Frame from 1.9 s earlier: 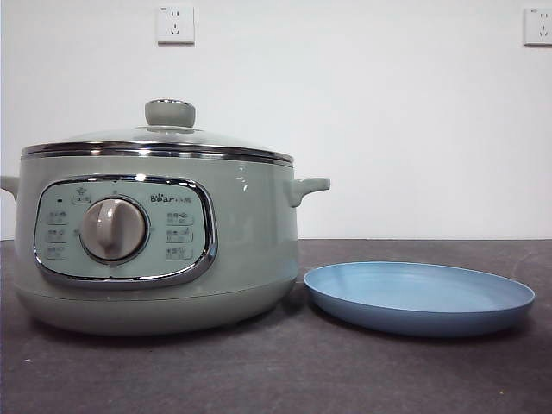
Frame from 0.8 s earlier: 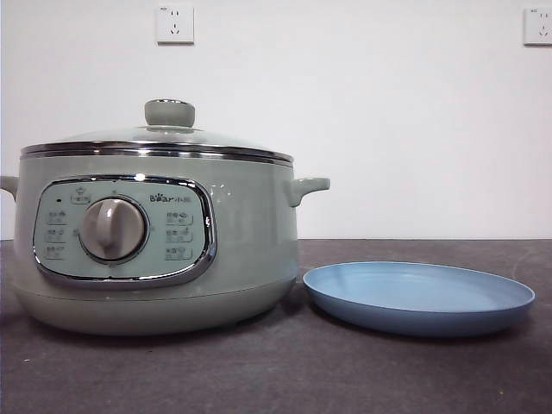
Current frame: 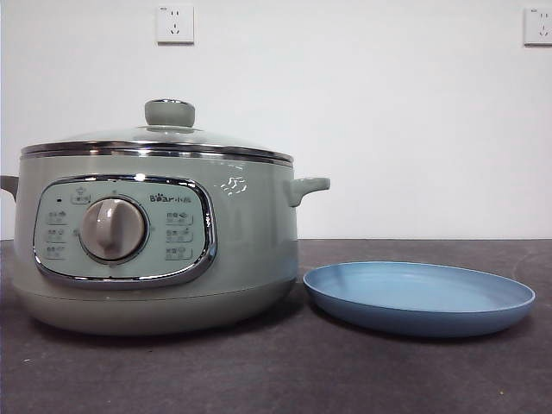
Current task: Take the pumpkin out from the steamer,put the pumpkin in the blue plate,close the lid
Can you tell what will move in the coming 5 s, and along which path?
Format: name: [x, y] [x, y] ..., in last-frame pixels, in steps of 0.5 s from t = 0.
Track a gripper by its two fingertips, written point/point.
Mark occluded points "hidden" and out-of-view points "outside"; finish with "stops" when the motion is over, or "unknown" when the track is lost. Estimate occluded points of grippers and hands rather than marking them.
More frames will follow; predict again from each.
glass lid with knob: [159, 139] [159, 139] [159, 139] [159, 139] [159, 139] [159, 139] [159, 139] [159, 139] [150, 115] [95, 29] hidden
left gripper: outside outside [17, 9]/[20, 6] [67, 29]/[73, 25] [119, 82]/[153, 69] [152, 120]/[202, 105] [149, 124]/[200, 113] [153, 121]/[196, 115] [144, 86]/[185, 83] outside outside
right gripper: outside outside outside outside outside outside outside outside outside [466, 0]/[503, 47] [316, 8]/[381, 81]

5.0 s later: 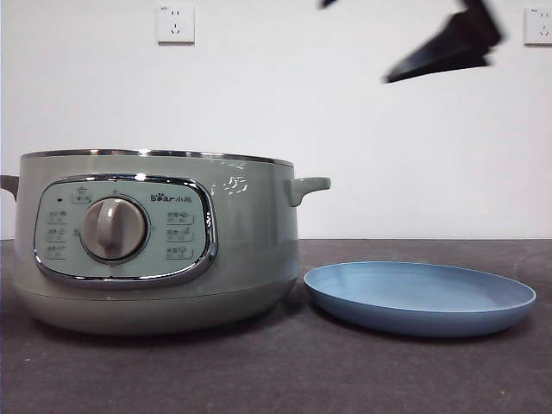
glass lid with knob: hidden hidden hidden hidden hidden hidden hidden hidden hidden [129, 85] [148, 112]
orange toy pumpkin: hidden hidden hidden hidden [393, 28] [525, 83] [476, 194] [425, 275] stops
left gripper: outside outside outside outside outside outside outside outside outside [133, 53]/[173, 50] [151, 84]/[191, 82]
right gripper: [322, 6]/[386, 80] [181, 66]/[262, 106] [113, 184]/[197, 198] [118, 211]/[190, 222] [314, 51]/[389, 47] [491, 89]/[534, 77] [439, 197]/[503, 183] [383, 279]/[464, 266] [377, 277]/[472, 268] [402, 105]/[494, 115] [418, 29]/[510, 47]

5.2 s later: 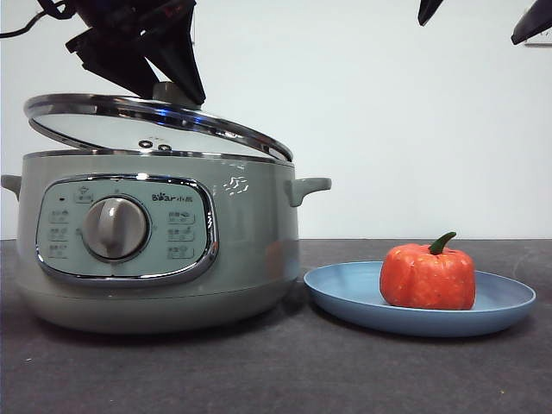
glass lid with knob: [159, 129] [164, 140] stops
left gripper: [161, 103]/[202, 102] [160, 118]/[202, 117] [155, 116]/[199, 112] [146, 111]/[196, 98] [115, 44]/[129, 39] [14, 71]/[20, 67] [3, 91]/[7, 87] outside outside outside outside
right gripper: [422, 24]/[515, 42] [422, 25]/[515, 43] [425, 29]/[517, 46] [430, 39]/[524, 53] [464, 54]/[503, 59] [514, 76]/[517, 80] [514, 77]/[517, 82] [515, 80]/[518, 85] stops

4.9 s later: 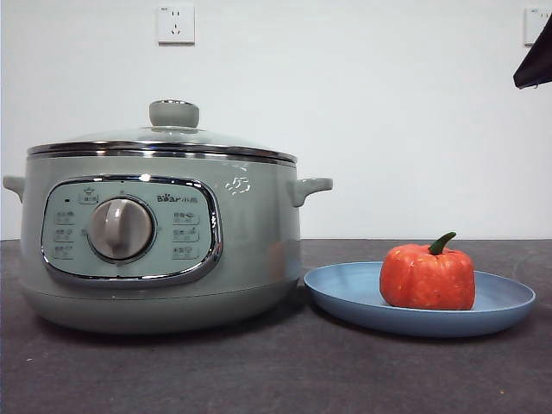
right gripper: [516, 83]/[519, 87] [517, 82]/[520, 87] [550, 69]/[550, 73] outside outside outside outside outside outside outside outside

